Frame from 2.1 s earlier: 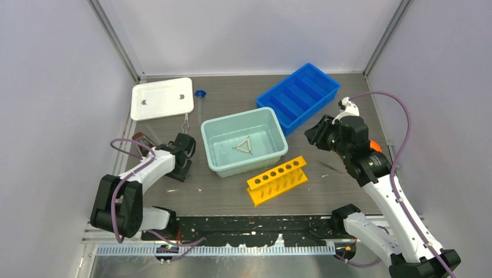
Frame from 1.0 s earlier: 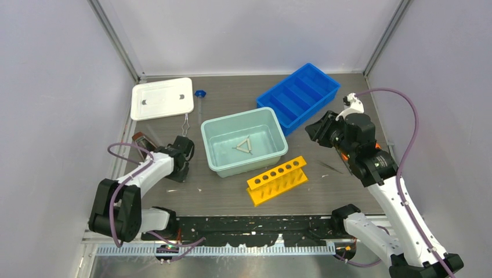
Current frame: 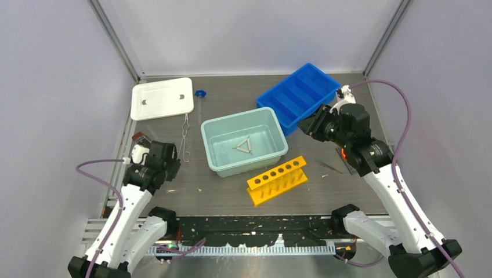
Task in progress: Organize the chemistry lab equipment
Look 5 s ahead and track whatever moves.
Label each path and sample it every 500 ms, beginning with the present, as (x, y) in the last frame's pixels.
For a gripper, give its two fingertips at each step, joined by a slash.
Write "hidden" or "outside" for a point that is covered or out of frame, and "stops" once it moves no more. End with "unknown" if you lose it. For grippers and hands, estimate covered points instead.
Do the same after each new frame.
thin clear glass pipette: hidden (192, 146) (204, 134) (207, 134) (208, 134) (208, 134) (237, 111) (299, 95) hidden hidden hidden
robot's left gripper: (176, 166)/(177, 165) (187, 143)/(188, 142) (203, 137)/(203, 136) (208, 138)/(209, 137) (208, 138)/(209, 137) (207, 138)/(209, 136) (196, 139)/(212, 132) (181, 143)/(203, 141) (172, 146)/(196, 144) stops
robot's right gripper: (298, 123)/(304, 125) (256, 127)/(262, 128) (215, 129)/(221, 130) (207, 129)/(213, 130) (205, 129)/(208, 129) (205, 128)/(206, 128) (232, 100)/(233, 101) (296, 80)/(298, 80) (310, 84)/(311, 83) (306, 87)/(307, 86) (301, 92)/(303, 90)

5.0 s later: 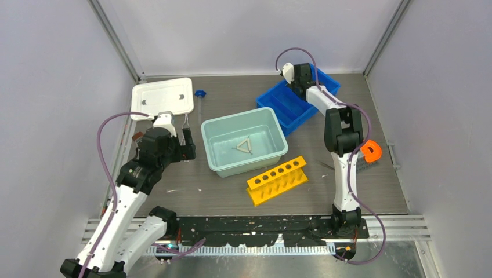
metal tweezers: (331, 167) (331, 167) (331, 167) (331, 167) (331, 167) (331, 167) (331, 167) (323, 171) (323, 171) (322, 163) (321, 146)
robot's left gripper: (170, 148)/(194, 145) (169, 147)/(194, 145) (173, 148)/(197, 147) (176, 150)/(199, 149) (179, 155)/(202, 156) stops
robot's right gripper: (301, 91)/(304, 89) (304, 85)/(309, 82) (316, 98)/(321, 99) (323, 138)/(329, 139) (324, 152)/(330, 151) (318, 160)/(324, 158) (317, 162)/(323, 160) (318, 161)/(321, 159) (317, 158)/(322, 156) (318, 158)/(318, 158) (323, 137)/(323, 137)

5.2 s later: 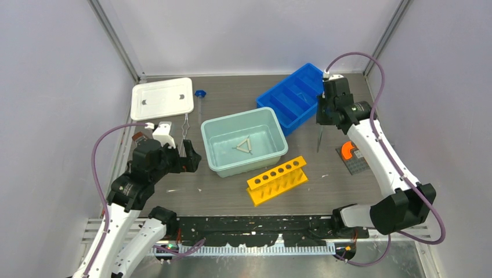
metal tweezers: (320, 138) (291, 137) (262, 137) (239, 138) stops
robot's left gripper: (178, 155)/(200, 156) (178, 155)/(200, 156) (178, 155)/(200, 156) (177, 155)/(200, 155) (173, 154)/(197, 154) (171, 123)/(196, 123) (172, 111)/(195, 110) (175, 111)/(193, 110) (176, 115)/(189, 114) (181, 120)/(191, 119) (184, 117)/(190, 117)
robot's right gripper: (320, 119)/(320, 119) (277, 103)/(277, 103) (243, 120)/(243, 120) (240, 120)/(244, 120) (266, 119)/(271, 119) (279, 139)/(288, 139) (292, 139)/(310, 140) (297, 140)/(317, 140) stops

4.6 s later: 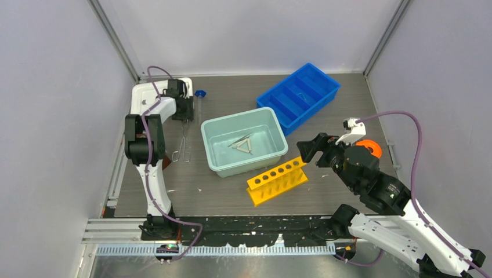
metal crucible tongs: (184, 139) (184, 139) (182, 139) (181, 138) (181, 132) (183, 138) (185, 143) (187, 145) (191, 146) (212, 135) (235, 124)
robot's left gripper: (182, 119)/(191, 118) (185, 117)/(189, 117) (183, 117)/(184, 117) (178, 110)/(178, 110) (174, 99)/(175, 99) (184, 99)/(185, 99) (190, 110)/(191, 109) (192, 110)/(193, 109) (189, 110)/(190, 110) (185, 120)/(203, 115) (183, 142)/(203, 139)
robot's right gripper: (298, 143)/(317, 143) (296, 143)/(316, 143) (291, 138)/(312, 138) (274, 134)/(292, 134) (237, 124)/(253, 123) (192, 136)/(206, 134) (186, 143)/(197, 143) (184, 137)/(199, 137) (183, 138)/(184, 138) (209, 120)/(209, 120) (239, 114)/(240, 114)

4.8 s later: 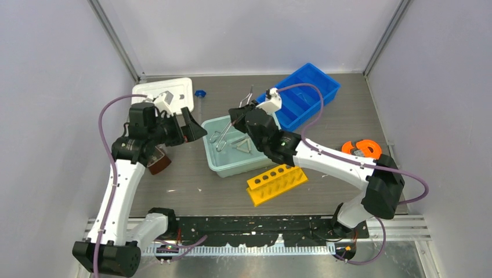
metal crucible tongs: (233, 122) (237, 127) (242, 136) (243, 147) stops
robot's left gripper: (187, 136)/(206, 131) (179, 147)/(200, 145) (177, 147)/(199, 145) (174, 147)/(197, 146) (169, 150)/(192, 145) (170, 170)/(183, 153) (172, 186)/(176, 175) (174, 193)/(176, 185) (176, 192)/(178, 185) (177, 191)/(178, 188) (176, 188)/(178, 185)
robot's right gripper: (231, 111)/(232, 111) (240, 117)/(241, 118) (241, 123)/(245, 127) (246, 125)/(256, 134) (258, 119)/(271, 126) (272, 127)/(285, 131) (279, 128)/(291, 132) (281, 130)/(292, 133) (277, 131)/(289, 134) stops

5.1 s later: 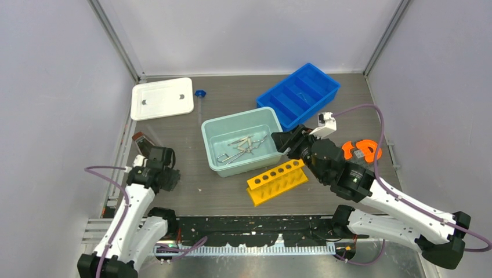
clear test tube: hidden hidden (200, 152) (207, 157) (214, 157) (228, 155) (277, 148) (305, 163) (303, 169) (300, 169) (299, 168)
robot's left gripper: (175, 182)/(177, 179) (184, 161)/(186, 159) (202, 154)/(204, 153) (206, 159)/(208, 159) (207, 159)/(209, 160) (201, 158)/(214, 160) (197, 151)/(213, 152) (194, 154)/(211, 154) stops
robot's right gripper: (273, 134)/(284, 137) (255, 141)/(267, 142) (225, 143)/(235, 142) (207, 153)/(215, 153) (203, 150)/(206, 150) (223, 146)/(226, 146) (286, 131)/(289, 131) (308, 151)/(311, 151) (308, 158)/(312, 158) (306, 160)/(309, 160) (305, 161)/(308, 161)

